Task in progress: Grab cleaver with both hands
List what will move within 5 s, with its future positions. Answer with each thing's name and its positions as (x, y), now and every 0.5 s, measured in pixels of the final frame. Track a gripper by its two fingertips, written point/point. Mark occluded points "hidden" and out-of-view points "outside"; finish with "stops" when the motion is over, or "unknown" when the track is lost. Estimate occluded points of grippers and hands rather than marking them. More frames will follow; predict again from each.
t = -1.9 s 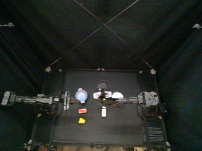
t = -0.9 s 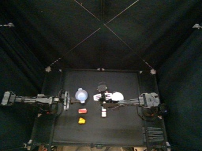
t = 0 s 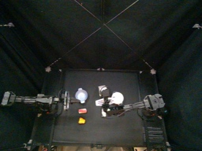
toy cleaver with black handle: (103, 93) (101, 102) (104, 109) (99, 112) (95, 115) (91, 117) (90, 116) stops
left gripper: (80, 101)/(80, 102) (80, 101)/(80, 102) (80, 101)/(80, 102) (81, 103)/(80, 107) (82, 105)/(80, 112) (83, 107)/(80, 116) (83, 109)/(80, 117) (82, 110)/(80, 116) (81, 112)/(81, 113) stops
right gripper: (103, 95)/(104, 95) (102, 105)/(104, 104) (105, 112)/(106, 111) (102, 115)/(103, 114) (99, 118)/(100, 117) (96, 121)/(97, 119) (95, 120)/(96, 118) (94, 119)/(95, 118) (94, 119)/(95, 118) (94, 120)/(96, 117) (95, 122)/(99, 114)

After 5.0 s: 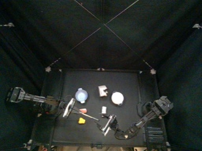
toy cleaver with black handle: (89, 116) (90, 112) (91, 109) (91, 107) (91, 107) (91, 107) (91, 107) (94, 107) (97, 107) (98, 107) (99, 108)
left gripper: (82, 112)/(81, 113) (83, 109)/(83, 111) (84, 107)/(84, 108) (85, 106)/(85, 107) (85, 106)/(85, 107) (85, 106)/(85, 107) (86, 106)/(85, 107) (88, 106)/(88, 107) (91, 106)/(91, 107) (92, 106)/(92, 107) (93, 106)/(93, 108)
right gripper: (95, 122)/(99, 113) (97, 121)/(103, 113) (100, 120)/(106, 113) (101, 117)/(110, 110) (101, 111)/(109, 106) (104, 111)/(109, 102) (105, 111)/(109, 102) (104, 111)/(106, 103) (102, 111)/(104, 104) (102, 110)/(104, 106) (104, 109)/(104, 107)

